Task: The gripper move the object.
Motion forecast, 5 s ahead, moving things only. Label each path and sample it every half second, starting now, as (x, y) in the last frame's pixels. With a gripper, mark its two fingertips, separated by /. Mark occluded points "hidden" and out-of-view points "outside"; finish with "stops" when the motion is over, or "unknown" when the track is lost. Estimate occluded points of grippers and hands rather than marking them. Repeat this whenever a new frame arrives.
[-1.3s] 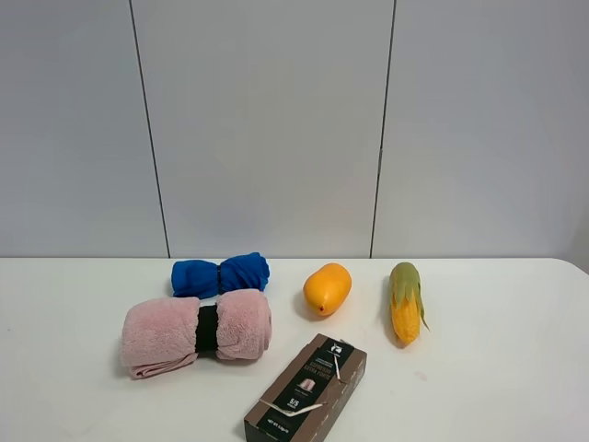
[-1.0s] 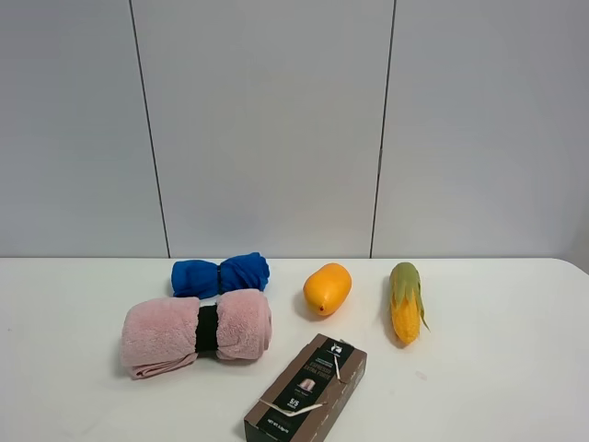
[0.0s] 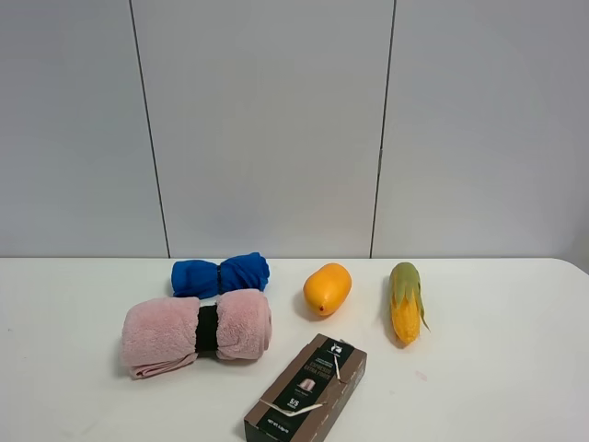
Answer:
orange mango: (328, 288) (328, 288) (328, 288) (328, 288) (328, 288) (328, 288) (328, 288) (328, 288) (326, 289) (298, 238) (218, 160)
black robot gripper: outside outside outside (111, 110)/(190, 105) (219, 180)/(292, 184) (297, 248)/(365, 259) (299, 268)/(363, 279) (299, 284)/(360, 297) (300, 291)/(352, 307) (278, 239)/(323, 257) (198, 167)/(246, 180)

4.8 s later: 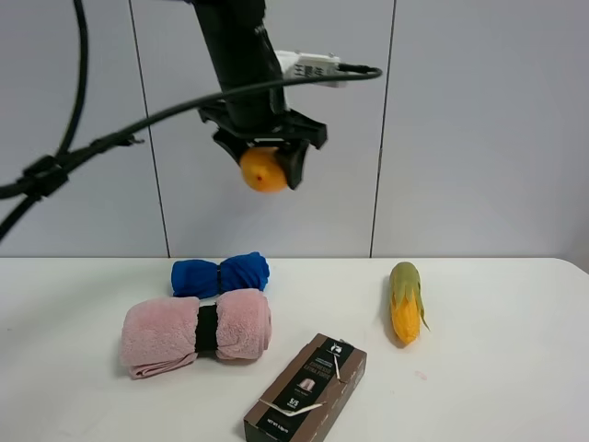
orange mango: (265, 168) (146, 149) (84, 233) (84, 297) (84, 314) (88, 326) (87, 324) stops
black robot gripper: (245, 170)/(294, 189) (127, 162)/(176, 166) (64, 246)/(117, 248) (60, 305)/(118, 306) (60, 318)/(115, 326) (63, 321)/(121, 332) outside outside outside outside outside

